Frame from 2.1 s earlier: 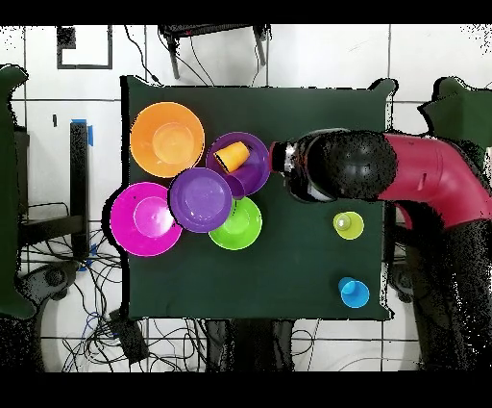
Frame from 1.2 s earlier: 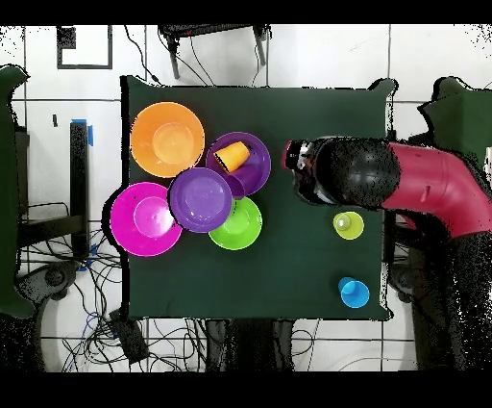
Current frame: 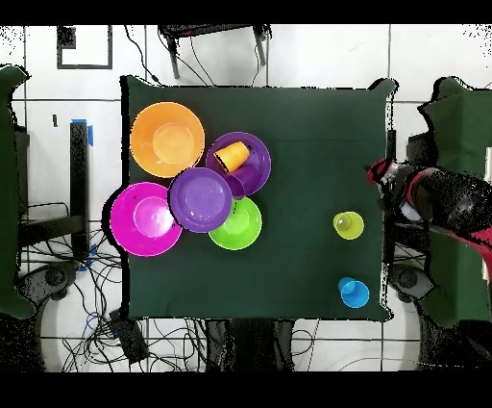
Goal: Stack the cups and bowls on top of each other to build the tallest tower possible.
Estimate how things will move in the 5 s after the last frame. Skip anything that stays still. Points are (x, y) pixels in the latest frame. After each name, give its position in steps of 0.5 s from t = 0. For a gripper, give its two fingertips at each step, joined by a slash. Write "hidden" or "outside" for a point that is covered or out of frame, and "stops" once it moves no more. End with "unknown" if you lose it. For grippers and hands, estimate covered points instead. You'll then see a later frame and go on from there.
robot gripper: (362, 182)/(385, 190) (363, 179)/(386, 187) (357, 177)/(380, 184) (356, 177)/(379, 185) (359, 181)/(382, 189) (361, 184)/(384, 192) (362, 190)/(385, 198) (354, 192)/(377, 200) (348, 193)/(371, 201) (355, 199)/(378, 207) (362, 206)/(383, 215)

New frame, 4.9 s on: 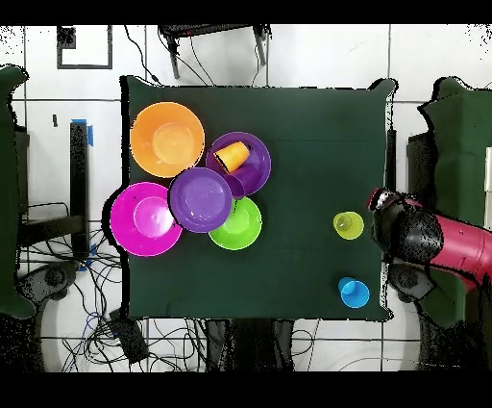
robot gripper: (364, 205)/(385, 215) (355, 209)/(377, 218) (347, 210)/(369, 219) (352, 212)/(373, 221) (352, 216)/(374, 226) (351, 218)/(373, 228) (349, 219)/(370, 229) (341, 216)/(361, 226) (332, 214)/(353, 223) (334, 217)/(355, 228) (338, 217)/(358, 229)

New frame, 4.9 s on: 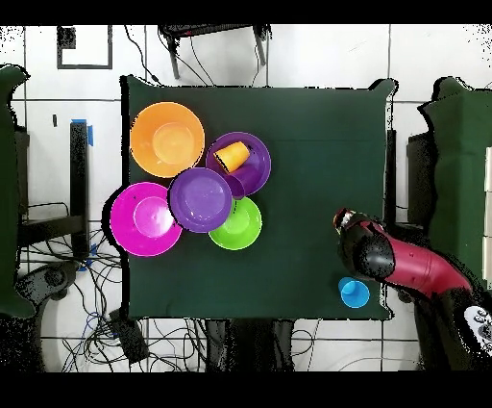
robot gripper: (337, 217)/(357, 229) (338, 218)/(358, 229) (335, 217)/(356, 228) (332, 218)/(353, 229) (334, 221)/(355, 231) (333, 222)/(354, 231) (330, 224)/(351, 232) (325, 227)/(347, 234) (325, 228)/(346, 234) (336, 222)/(357, 231) (345, 215)/(364, 227)

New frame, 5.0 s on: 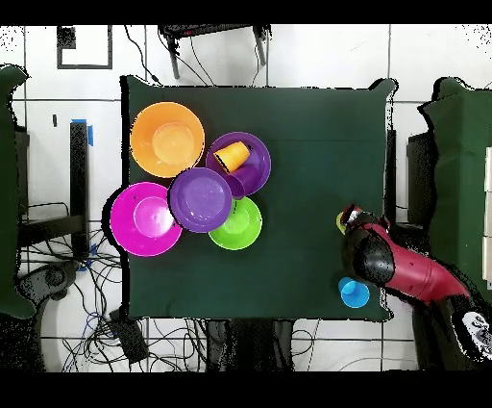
robot gripper: (346, 214)/(365, 226) (342, 212)/(362, 223) (340, 211)/(360, 222) (339, 212)/(360, 222) (339, 212)/(359, 223) (336, 215)/(358, 224) (335, 217)/(356, 226) (337, 219)/(358, 228) (340, 221)/(361, 231) (340, 221)/(361, 232) (336, 224)/(358, 232)

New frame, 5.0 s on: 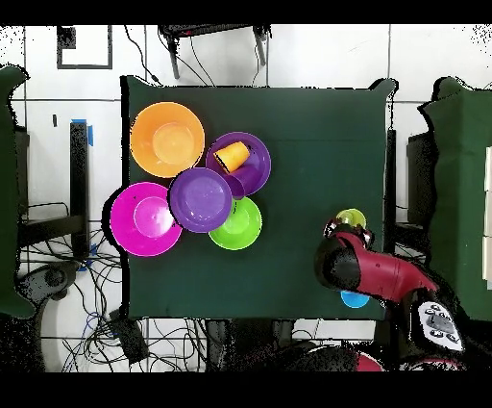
lime green cup: (351, 222) (352, 222) (352, 222) (352, 222) (352, 222) (352, 222) (340, 227) (344, 225) (347, 224) (347, 220) (350, 207)
robot gripper: (337, 224)/(358, 232) (334, 223)/(355, 231) (332, 222)/(353, 231) (332, 222)/(353, 231) (331, 223)/(351, 231) (331, 225)/(342, 230) (329, 230)/(333, 233) (334, 229)/(339, 231) (338, 229)/(343, 231) (339, 225)/(343, 227) (342, 214)/(347, 216)

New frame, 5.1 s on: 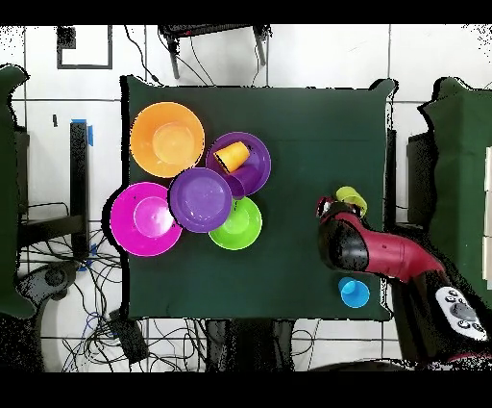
lime green cup: (352, 202) (349, 198) (344, 198) (348, 200) (335, 195) (306, 191) (280, 195) (269, 192) (270, 182) (265, 176) (246, 167)
robot gripper: (344, 209)/(349, 211) (342, 205)/(346, 208) (338, 206)/(343, 208) (342, 208)/(346, 210) (327, 202)/(332, 205) (297, 198)/(302, 200) (271, 202)/(276, 203) (260, 199)/(265, 199) (261, 189)/(266, 189) (256, 183)/(261, 183) (237, 174)/(241, 174)

